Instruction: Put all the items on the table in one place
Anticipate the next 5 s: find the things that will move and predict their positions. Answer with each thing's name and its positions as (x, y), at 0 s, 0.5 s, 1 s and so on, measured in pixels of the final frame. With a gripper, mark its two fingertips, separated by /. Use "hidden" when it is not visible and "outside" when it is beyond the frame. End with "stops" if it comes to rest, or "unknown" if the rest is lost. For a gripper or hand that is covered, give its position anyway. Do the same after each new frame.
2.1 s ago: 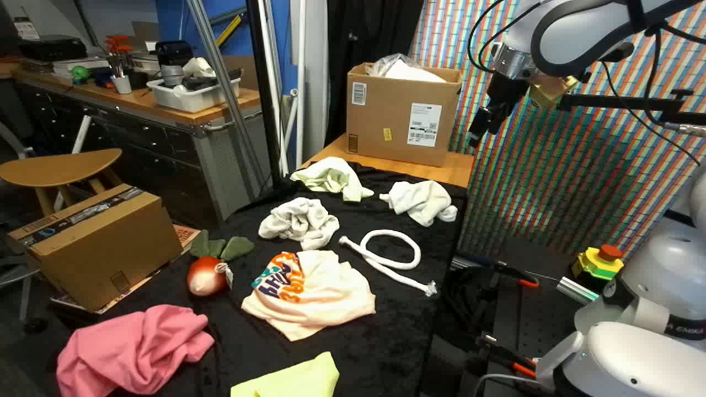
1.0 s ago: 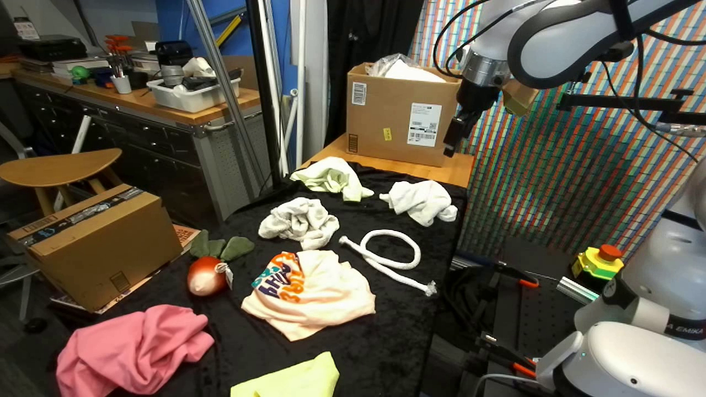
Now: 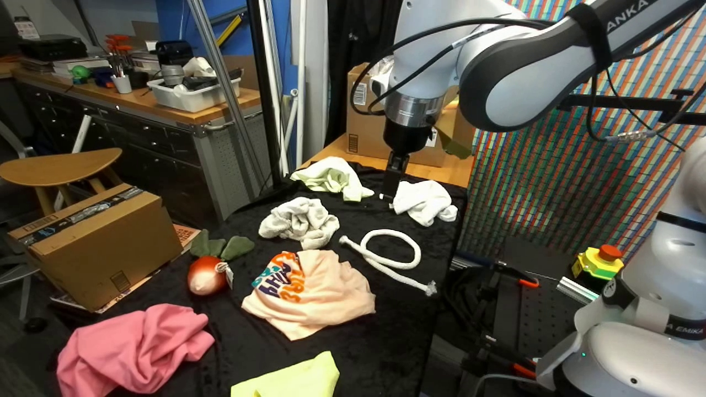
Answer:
gripper: (397, 171)/(388, 199) (357, 183)/(353, 218) (314, 210)/(314, 254) (257, 232)/(253, 283) (207, 243)/(199, 299) (155, 268)/(139, 331) (138, 288)/(122, 354) (138, 300)/(120, 363) (144, 298)/(122, 357) (163, 288)/(136, 340) (164, 295)/(134, 347)

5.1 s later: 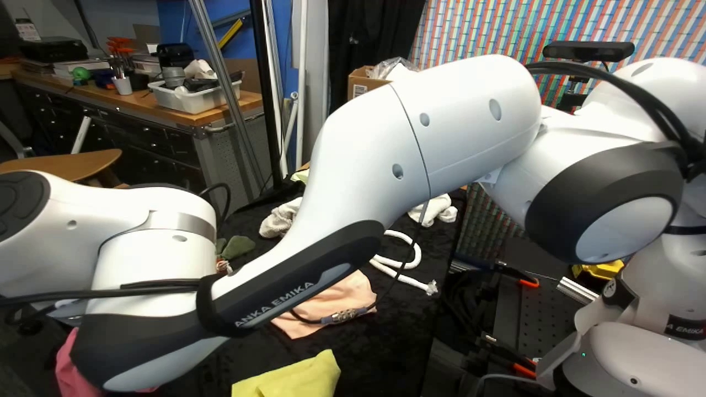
pink cloth: (131, 350) (131, 350) (132, 350) (137, 348) (156, 322) (184, 288) (236, 253) (285, 233) (320, 236) (339, 243) (351, 256)
gripper: (164, 296)/(134, 348) (175, 297)/(147, 350) (181, 317)/(167, 346) (167, 328)/(165, 332) (179, 307)/(176, 312) (203, 252)/(201, 256) (250, 214)/(249, 217) (309, 196)/(308, 199) (354, 207)/(352, 209) (375, 227)/(374, 229) (384, 226)/(378, 233)

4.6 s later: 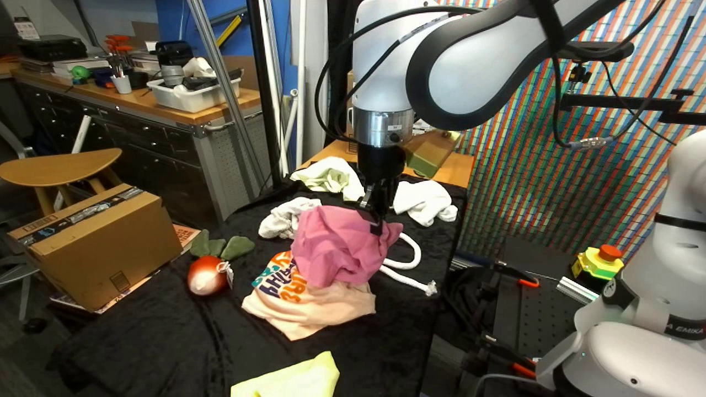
pink cloth: (342, 245) (353, 258) stops
gripper: (378, 230)/(376, 231) (386, 223)/(377, 233) (381, 193)/(358, 213) (353, 161)/(327, 177) (314, 157)/(287, 170) (300, 166)/(272, 179) (305, 183)/(281, 197) (309, 197)/(288, 211) (310, 192)/(289, 206) (313, 193)/(292, 207) (312, 200)/(290, 213)

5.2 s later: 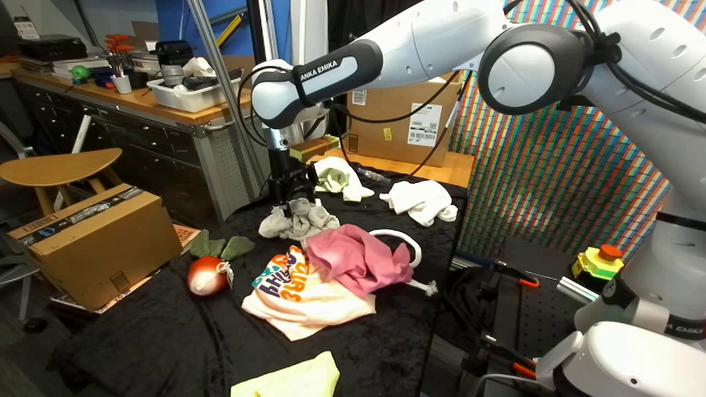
off-white towel: (300, 222) (300, 222) (299, 221) (293, 207) (285, 191) (277, 196) (299, 217) (309, 235) (311, 248) stops
gripper: (313, 203)/(291, 216) (311, 207)/(296, 216) (304, 208)/(301, 209) (299, 184)/(296, 185) (301, 152)/(298, 153) (296, 156)/(295, 156) (329, 183)/(328, 183) (347, 202)/(347, 203) (348, 196)/(344, 200) (302, 177)/(292, 189) (250, 191)/(227, 212)

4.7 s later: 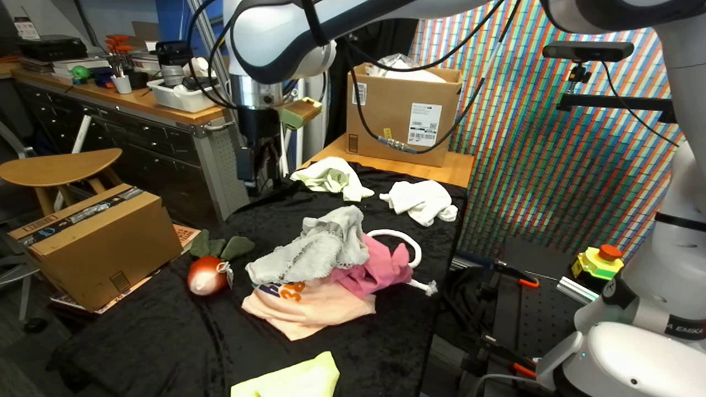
red plush radish with green leaves: (214, 265) (214, 265) (214, 265) (214, 265) (214, 264) (215, 264) (219, 260) (223, 256) (228, 245) (239, 224) (261, 217)
gripper: (273, 178)/(257, 195) (241, 205)/(214, 229) (240, 224)/(209, 250) (232, 239)/(203, 267) (224, 254)/(197, 282) (223, 256)/(198, 285) (218, 250)/(200, 272) (217, 259)/(211, 266) (219, 243)/(214, 249) (231, 212)/(227, 217) (259, 207)/(254, 211)

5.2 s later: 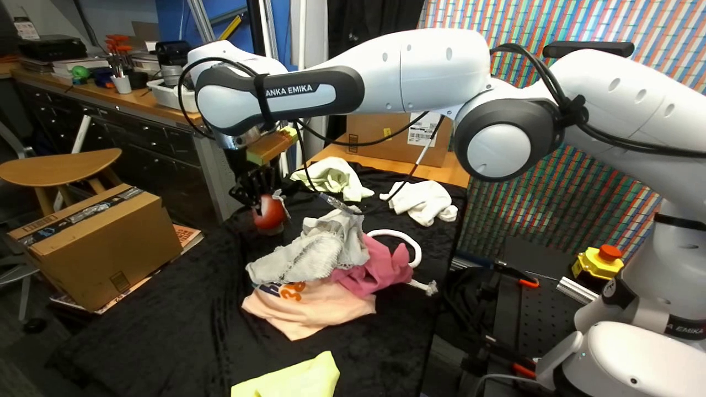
red plush radish with green leaves: (271, 217) (289, 219) (299, 225) stops
gripper: (269, 209)/(265, 213) (288, 214)/(284, 218) (304, 234)/(300, 238) (308, 231)/(298, 239) (298, 210)/(274, 225) (297, 185)/(269, 196) (333, 172)/(306, 179) (371, 162)/(347, 170) (376, 154)/(354, 161) (357, 161)/(336, 166) (349, 168)/(329, 172)

